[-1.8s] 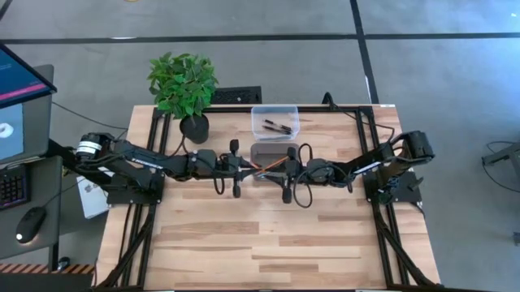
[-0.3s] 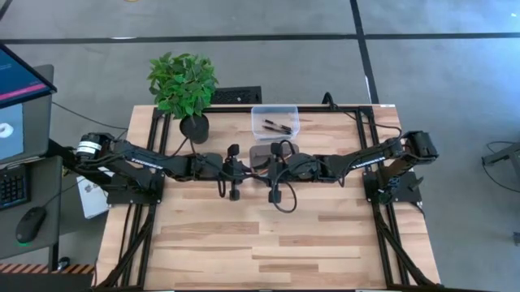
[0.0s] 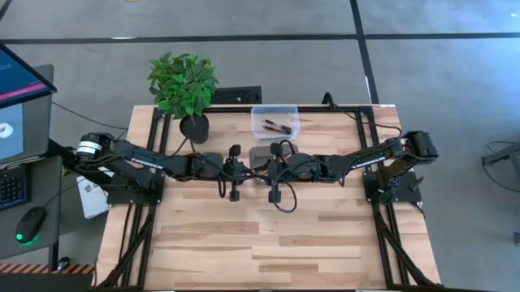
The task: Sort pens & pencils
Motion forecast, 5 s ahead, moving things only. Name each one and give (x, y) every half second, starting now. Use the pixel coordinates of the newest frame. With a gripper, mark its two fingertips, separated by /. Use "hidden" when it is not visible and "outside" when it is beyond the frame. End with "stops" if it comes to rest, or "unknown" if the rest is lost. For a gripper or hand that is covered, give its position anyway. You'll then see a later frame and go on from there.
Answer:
robot's left gripper: (259, 173)/(259, 173) (259, 172)/(259, 173) (258, 168)/(258, 170) (249, 170)/(249, 172) (242, 171)/(242, 174) (239, 173)/(239, 175) (239, 173)/(239, 175) (239, 173)/(239, 175) (239, 173)/(239, 175) (238, 173)/(238, 176) (226, 146)/(227, 148)
robot's right gripper: (251, 175)/(251, 171) (250, 173)/(250, 171) (252, 168)/(252, 166) (266, 158)/(266, 157) (280, 154)/(281, 153) (274, 158)/(275, 156) (274, 156)/(275, 155) (273, 159)/(275, 156) (272, 157)/(274, 154) (279, 156)/(282, 152) (317, 135)/(320, 131)

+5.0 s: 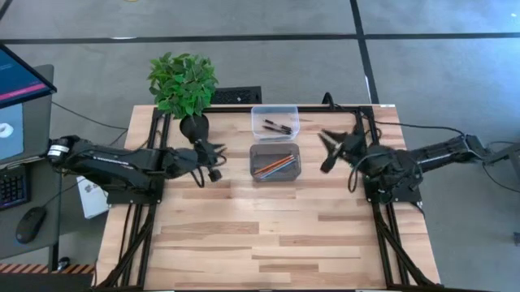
robot's left gripper: (226, 146)/(227, 148) (193, 124)/(194, 126) (176, 122)/(178, 123) (183, 131)/(185, 132) (185, 134)/(187, 135) (196, 144)/(197, 146) (199, 149)/(199, 151) (194, 153)/(194, 155) (194, 150)/(195, 153) (198, 147)/(199, 149) (200, 149)/(201, 151)
robot's right gripper: (317, 135)/(320, 131) (348, 117)/(353, 114) (354, 115)/(358, 112) (349, 117)/(353, 115) stops

